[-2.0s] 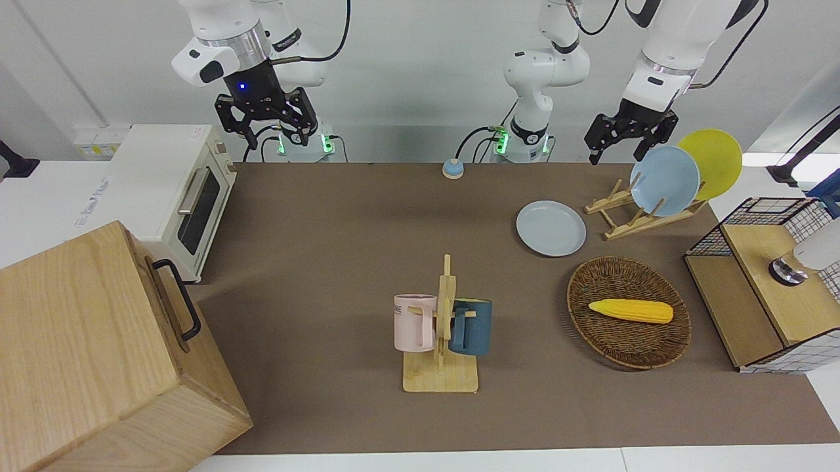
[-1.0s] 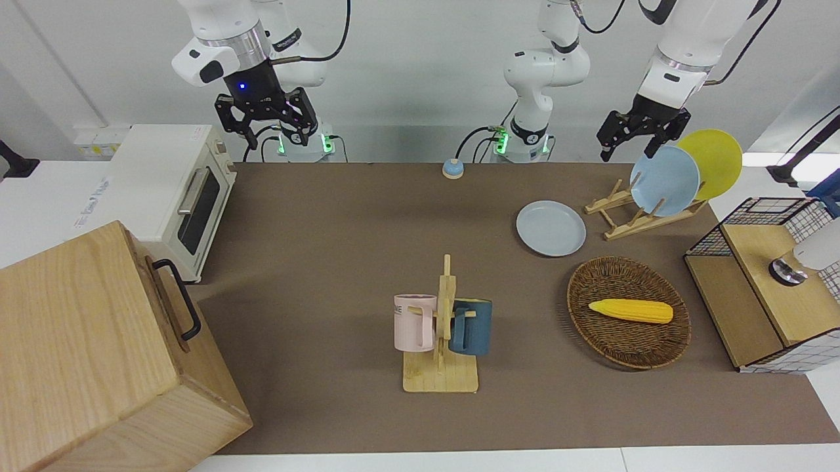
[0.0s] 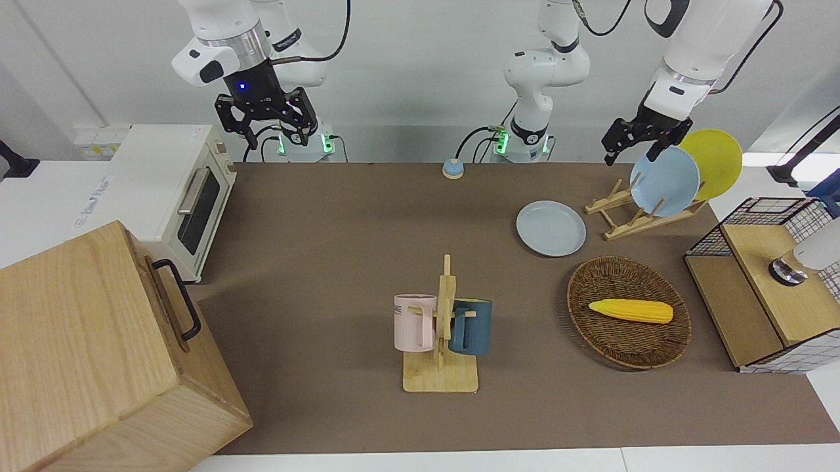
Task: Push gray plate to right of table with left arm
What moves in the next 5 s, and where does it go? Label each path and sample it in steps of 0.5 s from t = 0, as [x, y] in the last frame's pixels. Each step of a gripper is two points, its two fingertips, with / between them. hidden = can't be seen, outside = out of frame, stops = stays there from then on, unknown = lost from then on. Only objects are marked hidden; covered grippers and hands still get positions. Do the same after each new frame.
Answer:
robot's left gripper: [607, 165]/[645, 161] [605, 185]/[641, 181] [592, 199]/[626, 195] [586, 205]/[619, 202] [578, 210]/[609, 208] [570, 212]/[599, 211] [571, 213]/[596, 212] [569, 220]/[588, 219] [575, 222]/[577, 222] [574, 222]/[575, 222] [557, 223]/[558, 223]

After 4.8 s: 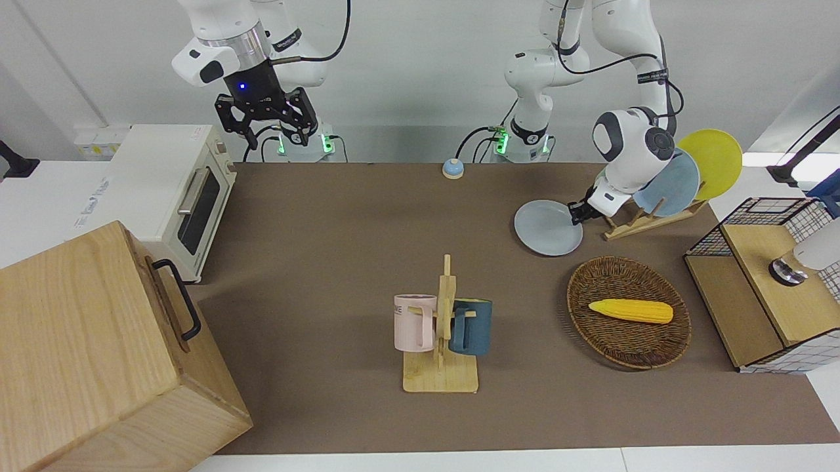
gray plate: [549, 228] [520, 229] [511, 229] [477, 229] [460, 231] [447, 231] [435, 231] [417, 232] [396, 233] [379, 233] [373, 232]
robot's left gripper: [564, 223]/[565, 223] [547, 224]/[548, 223] [524, 223]/[525, 223] [502, 222]/[504, 222] [488, 224]/[489, 224] [473, 223]/[474, 223] [458, 224]/[459, 224] [437, 225]/[438, 225] [419, 226]/[420, 225] [408, 226]/[409, 225] [402, 225]/[404, 225]

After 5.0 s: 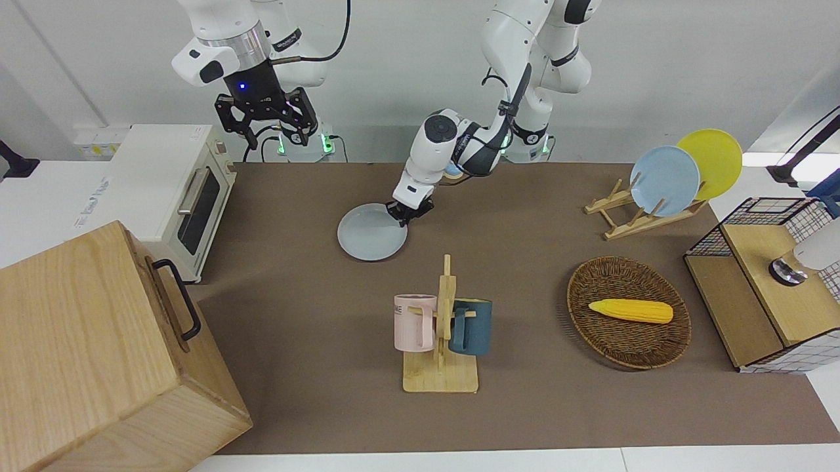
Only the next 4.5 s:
robot's left gripper: [402, 225]/[404, 225] [391, 226]/[415, 222] [398, 219]/[430, 217] [461, 218]/[495, 216] [520, 219]/[556, 214] [566, 204]/[603, 199] [579, 181]/[618, 176] [591, 163]/[631, 158] [592, 157]/[633, 152] [592, 155]/[633, 151]

